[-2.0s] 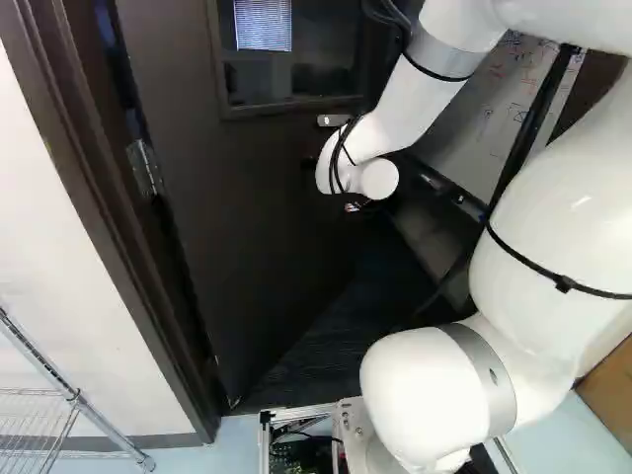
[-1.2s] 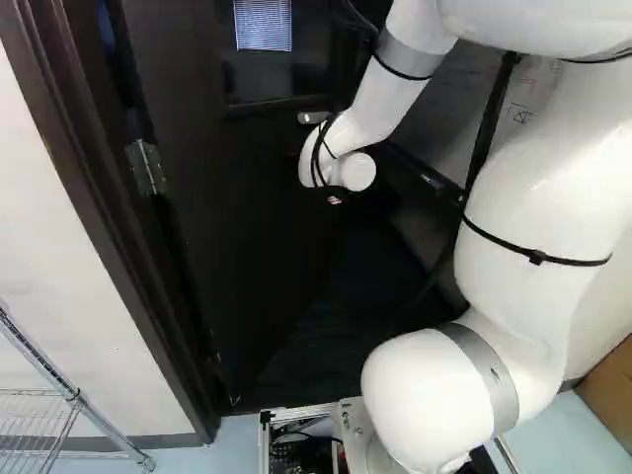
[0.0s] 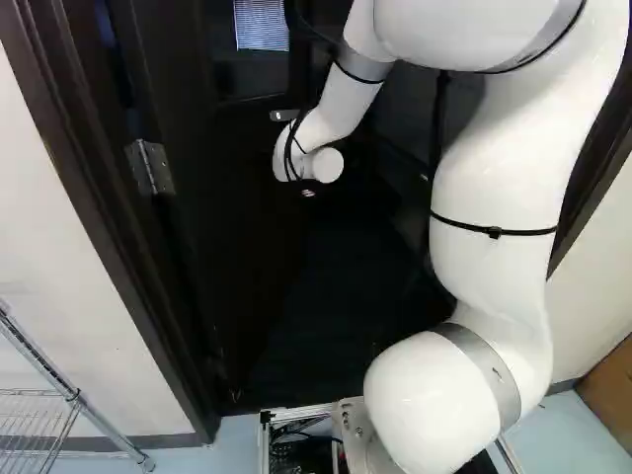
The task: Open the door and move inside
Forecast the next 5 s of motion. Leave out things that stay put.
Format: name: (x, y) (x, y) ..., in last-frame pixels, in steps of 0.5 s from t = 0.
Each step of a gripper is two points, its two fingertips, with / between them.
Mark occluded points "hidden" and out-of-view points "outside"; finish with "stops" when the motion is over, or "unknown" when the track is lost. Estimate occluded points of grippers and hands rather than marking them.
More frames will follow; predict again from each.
dark brown door with window: (226, 162) (218, 162) (211, 162) (202, 162) (193, 162) (183, 163) (178, 164) stops
robot's right gripper: (263, 151)/(299, 147) (252, 150)/(287, 146) (240, 150)/(275, 145) (226, 150)/(262, 144) (213, 151)/(248, 143) (200, 152)/(236, 142) (200, 152)/(235, 142) (206, 152)/(241, 143) (215, 153)/(250, 144) (223, 156)/(259, 146) (232, 159)/(268, 149)

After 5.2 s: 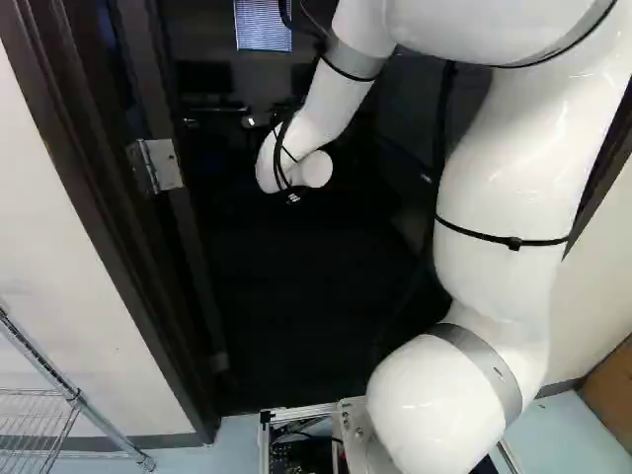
robot's right gripper: (236, 160)/(273, 150) (249, 162)/(287, 153) (266, 162)/(305, 156) (285, 162)/(325, 158) (297, 162)/(337, 160) (301, 168)/(341, 166) (311, 184)/(352, 182) (321, 203)/(363, 201) (326, 213)/(369, 211) stops

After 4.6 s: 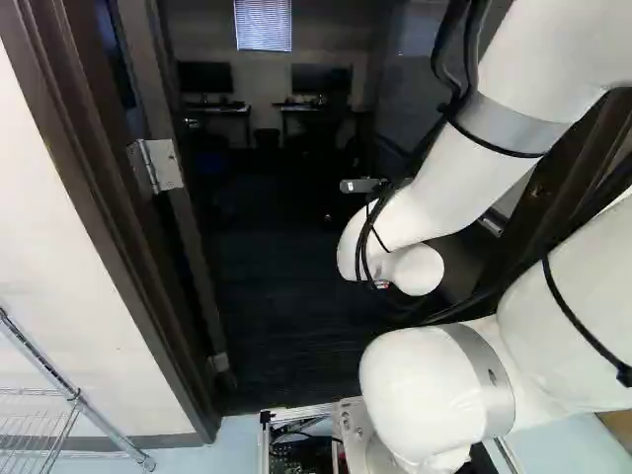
dark brown door with window: (176, 164) (175, 167) (158, 181) (141, 195) (123, 209) (105, 231) (89, 252) (82, 267) (75, 280) (67, 295) (59, 323)

